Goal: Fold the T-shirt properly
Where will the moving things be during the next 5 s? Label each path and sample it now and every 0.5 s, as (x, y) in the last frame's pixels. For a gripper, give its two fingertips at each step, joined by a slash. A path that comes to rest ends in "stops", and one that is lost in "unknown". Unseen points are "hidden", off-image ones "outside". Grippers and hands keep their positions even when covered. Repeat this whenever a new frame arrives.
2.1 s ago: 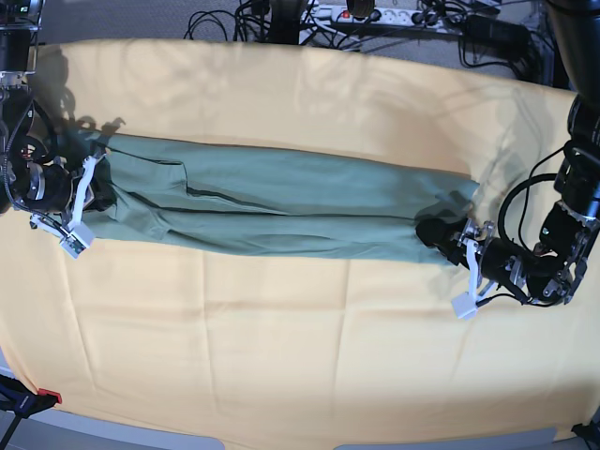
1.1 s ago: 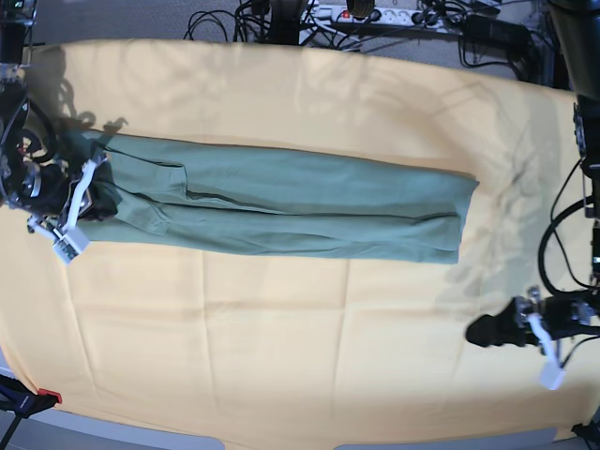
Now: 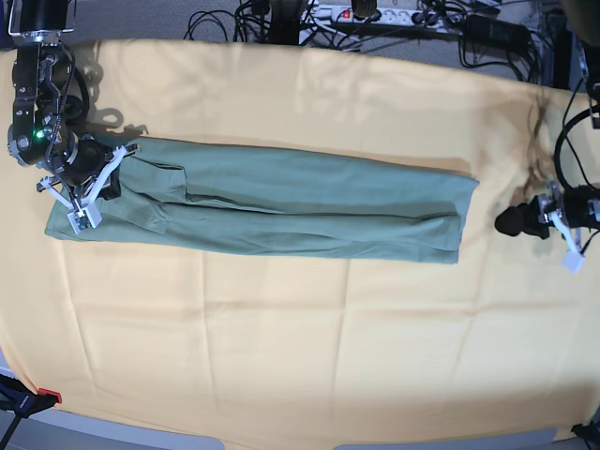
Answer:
green T-shirt: (261, 200) (261, 200) (262, 200) (265, 202) (253, 203) (230, 202) (208, 201) (191, 199) stops
robot's left gripper: (511, 226)/(499, 230) (456, 224)/(445, 226) (429, 208)/(427, 208) (445, 235)/(444, 235) (445, 243)/(444, 243) (378, 256)/(376, 255) (285, 251)/(284, 250) (254, 232)/(253, 229) (252, 235)/(248, 230) (287, 272)/(287, 272) (280, 253)/(280, 252)

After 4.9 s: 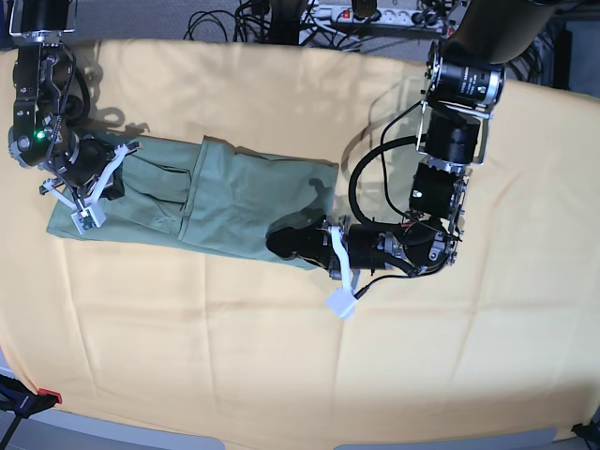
green T-shirt: (194, 197) (194, 197) (194, 197) (196, 197) (179, 192) (152, 194) (166, 200) (204, 202) (219, 194) stops
robot's left gripper: (274, 249)/(274, 248) (351, 282)/(351, 282) (428, 291)/(428, 291) (428, 290)/(428, 290) (432, 290)/(432, 290) (450, 291)/(450, 291) (447, 287)/(447, 287) (448, 288)/(448, 288) (448, 289)/(448, 289) (438, 298)/(438, 298) (331, 237)/(330, 237)
robot's right gripper: (128, 197)/(127, 197) (47, 233)/(22, 229) (60, 187)/(47, 176) (108, 181)/(94, 179) (96, 182)/(93, 181) (26, 209)/(22, 210) (127, 206)/(122, 209) (235, 208)/(230, 213) (266, 233)/(234, 269) (172, 281)/(170, 282) (141, 299)/(140, 300)

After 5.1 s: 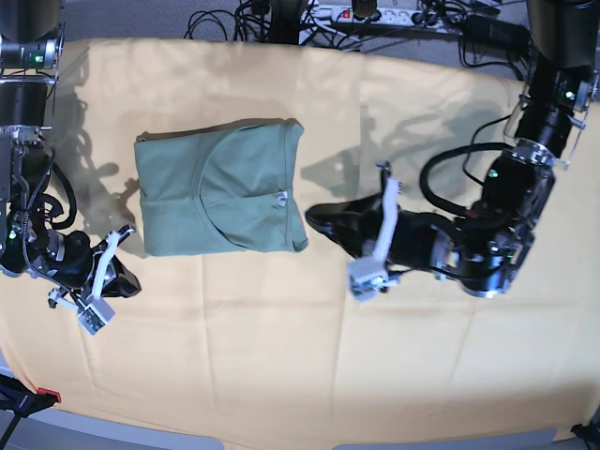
robot's left gripper: (311, 216)/(311, 215) (221, 159)/(221, 159) (212, 125)/(212, 125) (226, 122)/(226, 122) (229, 121)/(229, 121) (278, 176)/(278, 175) (283, 296)/(282, 296) (303, 325)/(303, 325) (325, 290)/(325, 290) (330, 280)/(330, 280) (332, 279)/(331, 278)
robot's right gripper: (143, 296)/(141, 297) (146, 288)/(145, 289) (163, 275)/(162, 276) (174, 275)/(173, 276) (169, 259)/(168, 260) (177, 234)/(176, 235) (159, 177)/(158, 178) (127, 218)/(126, 219) (161, 196)/(160, 196) (177, 132)/(176, 133) (147, 159)/(146, 160)

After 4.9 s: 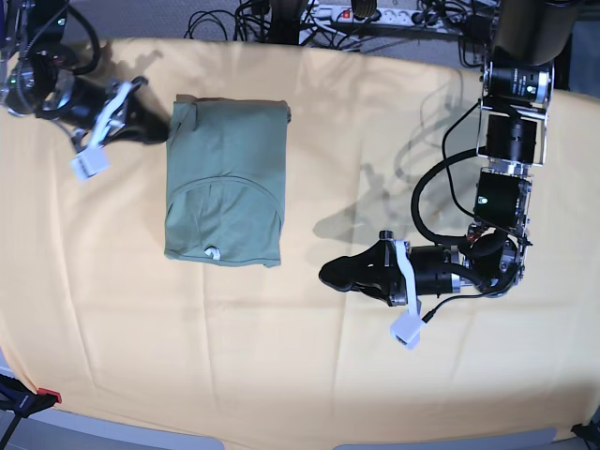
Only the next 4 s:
robot's left gripper: (328, 279)/(328, 279) (380, 290)/(380, 290) (447, 193)/(447, 192) (494, 83)/(493, 83) outside outside outside (343, 0)/(343, 0) (343, 1)/(343, 1)
robot's right gripper: (170, 139)/(169, 140) (98, 137)/(98, 138) (56, 111)/(55, 111) (53, 30)/(52, 31) outside outside outside outside outside

